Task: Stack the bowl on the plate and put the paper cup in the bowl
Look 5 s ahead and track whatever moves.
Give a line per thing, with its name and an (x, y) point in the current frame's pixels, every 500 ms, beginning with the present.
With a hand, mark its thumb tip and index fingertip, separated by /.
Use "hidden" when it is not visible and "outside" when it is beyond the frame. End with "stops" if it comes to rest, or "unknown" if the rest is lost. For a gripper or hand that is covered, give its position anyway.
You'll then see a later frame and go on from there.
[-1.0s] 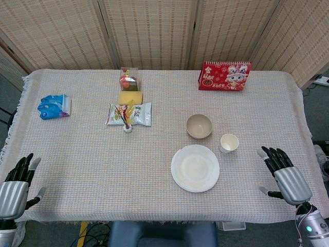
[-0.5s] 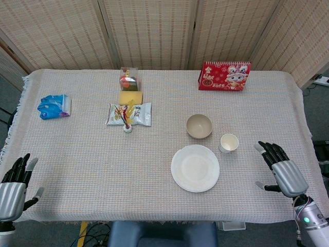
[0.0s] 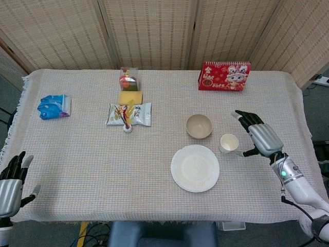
beige bowl: (199, 127) (199, 127) (199, 127) (199, 127) (199, 127) (198, 127) (192, 130) (186, 141) (194, 161) (199, 166) (204, 166)
left robot hand: (39, 186)/(32, 156) (38, 183)/(30, 153) (35, 182)/(27, 152) (33, 182)/(24, 152) (33, 182)/(24, 152) (33, 182)/(24, 152) (34, 182)/(25, 151) (36, 182)/(28, 151) stops
right robot hand: (236, 152)/(232, 113) (219, 133)/(215, 98) (205, 138)/(200, 104) (197, 141)/(191, 109) (197, 142)/(192, 110) (195, 140)/(192, 109) (190, 141)/(186, 110) (185, 155)/(177, 121) (196, 175)/(181, 143) (200, 180)/(185, 149) (206, 180)/(189, 148)

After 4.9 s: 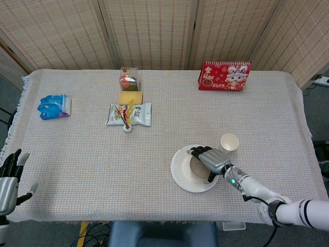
white paper cup: (228, 144) (228, 144) (228, 144) (228, 144) (228, 144) (227, 143) (219, 141) (208, 152) (207, 161) (206, 163) (206, 164)
left robot hand: (36, 184)/(29, 153) (37, 184)/(29, 153) (42, 183)/(36, 153) (42, 184)/(35, 153) (42, 184)/(35, 154) (41, 184)/(35, 154) (43, 184)/(38, 154) (43, 184)/(38, 153) (42, 184)/(36, 154) (39, 184)/(32, 154) (38, 183)/(31, 153)
right robot hand: (205, 182)/(187, 151) (212, 172)/(194, 136) (235, 157)/(222, 120) (237, 158)/(225, 125) (234, 154)/(226, 130) (231, 151)/(226, 131) (224, 150)/(218, 129) (215, 160)/(207, 139) (213, 170)/(204, 149) (211, 171)/(202, 149) (214, 171)/(200, 140)

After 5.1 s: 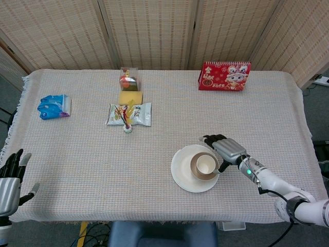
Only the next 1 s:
left robot hand: (38, 183)/(30, 153) (41, 183)/(34, 153) (44, 184)/(39, 154)
right robot hand: (214, 171)/(200, 138) (234, 159)/(226, 119) (268, 172)/(272, 135)

